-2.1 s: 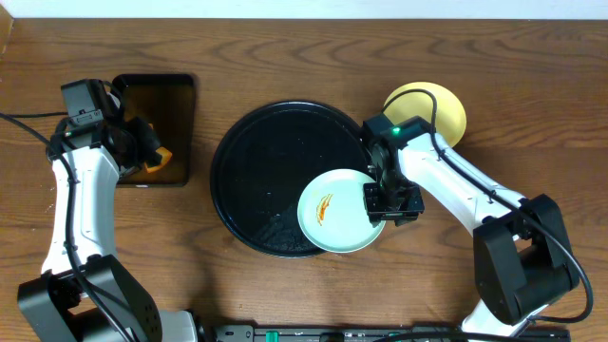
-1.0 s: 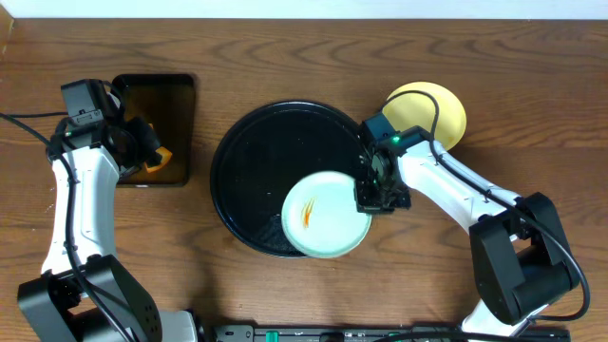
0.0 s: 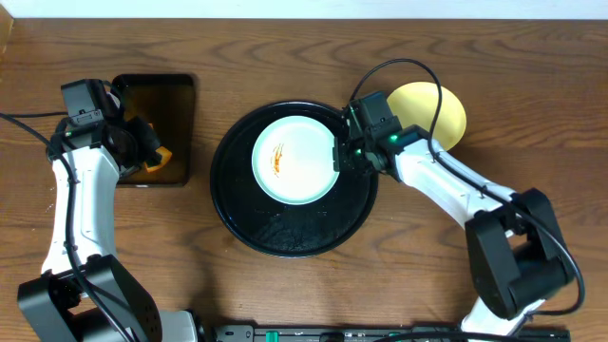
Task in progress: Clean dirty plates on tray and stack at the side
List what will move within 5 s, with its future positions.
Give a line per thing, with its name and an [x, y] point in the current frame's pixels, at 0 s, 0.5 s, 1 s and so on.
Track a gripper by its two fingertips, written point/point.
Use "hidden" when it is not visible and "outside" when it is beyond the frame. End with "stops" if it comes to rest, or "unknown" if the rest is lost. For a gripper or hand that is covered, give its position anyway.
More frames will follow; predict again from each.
pale green plate: [295, 160] [293, 167] [291, 169] [288, 170] [288, 167] stops
orange and green sponge: [154, 149] [154, 149] [154, 149] [154, 149] [180, 142] [244, 143] [277, 151] [287, 158] [275, 163] [266, 159] [277, 150]
robot's left gripper: [146, 147]/[148, 146] [146, 147]/[148, 146] [146, 147]/[148, 146] [146, 147]/[148, 146] [169, 141]/[170, 140] [246, 138]/[248, 137] [286, 156]/[287, 156] [288, 155]/[289, 154] [269, 165]/[270, 165] [248, 160]/[249, 159] [278, 147]/[280, 146]
robot's right gripper: [336, 157]/[336, 157] [326, 163]/[343, 163] [328, 147]/[342, 147] [326, 164]/[326, 164] [327, 159]/[327, 159] stops

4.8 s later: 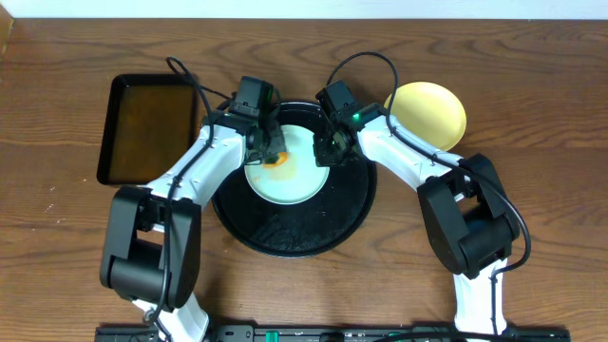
pale green plate: [287, 164] [288, 163] [287, 163] [287, 164] [287, 164] [285, 164] [285, 164] [296, 153] [306, 134] [310, 111] [313, 102]
orange and green sponge: [273, 149] [283, 151] [257, 161] [274, 164] [289, 167] [265, 170] [225, 153] [177, 156] [148, 162] [151, 165] [156, 165]
robot's left gripper: [269, 144]/[271, 144] [279, 149]/[281, 149] [246, 159]/[247, 158] [258, 143]/[259, 142] [288, 165]/[289, 165] [249, 171]/[250, 170] [220, 138]/[222, 137] [154, 147]/[156, 146] [133, 160]/[134, 159] [146, 162]/[147, 161] [150, 161]/[151, 160]
robot's right gripper: [327, 157]/[327, 157] [328, 157]/[328, 157] [327, 157]/[327, 157] [327, 157]/[327, 157] [327, 157]/[327, 157] [326, 157]/[326, 157] [325, 158]/[325, 158] [334, 155]/[334, 155] [339, 121]/[339, 121] [326, 94]/[326, 94] [319, 78]/[319, 78]

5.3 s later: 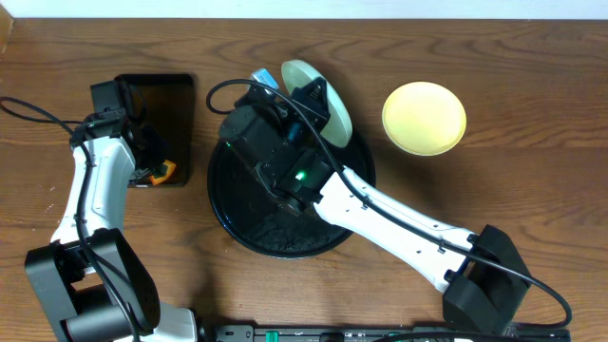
pale green plate: [317, 104] [312, 119] [380, 100] [438, 93] [441, 101] [431, 112] [426, 117] stops
orange and green sponge: [157, 165] [157, 165] [157, 165] [157, 165] [156, 159] [155, 151] [153, 148] [150, 149] hidden hidden hidden
robot's left gripper: [150, 161]/[151, 160] [150, 162]/[151, 161] [150, 162]/[151, 161] [150, 162]/[151, 161] [150, 162]/[151, 161] [147, 150]/[148, 148] [145, 148]/[163, 136] [127, 128]/[157, 107] [134, 168]/[169, 142] stops
robot's right gripper: [322, 84]/[322, 84] [333, 109]/[333, 109] [426, 89]/[426, 89] [496, 97]/[496, 97] [452, 103]/[474, 116] [350, 121]/[381, 120] [297, 151]/[334, 131] [290, 150]/[327, 129] [289, 143]/[329, 120] [334, 163]/[381, 132] [343, 180]/[390, 149]

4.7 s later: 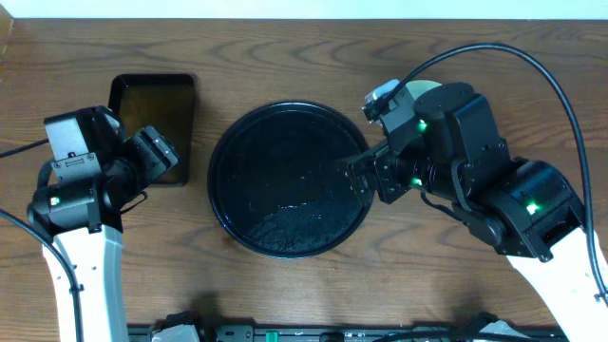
robot's right gripper: [336, 166]/[383, 134] [349, 191]/[396, 161] [354, 187]/[401, 160] [382, 212]/[425, 190] [392, 220]/[437, 195] [406, 209]/[453, 190] [423, 203]/[473, 189] [434, 199]/[486, 189] [442, 197]/[497, 190] stops

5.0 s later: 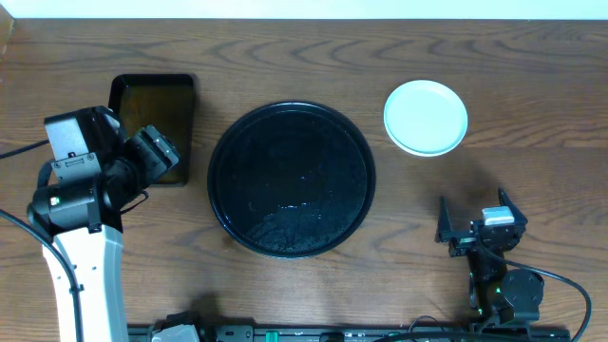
robot's left gripper: [137, 171]/[171, 143] [158, 181]/[198, 165] [190, 198]/[229, 196] [199, 204]/[238, 207] [196, 198]/[236, 203] [180, 192]/[224, 196] [169, 196]/[211, 193] stops

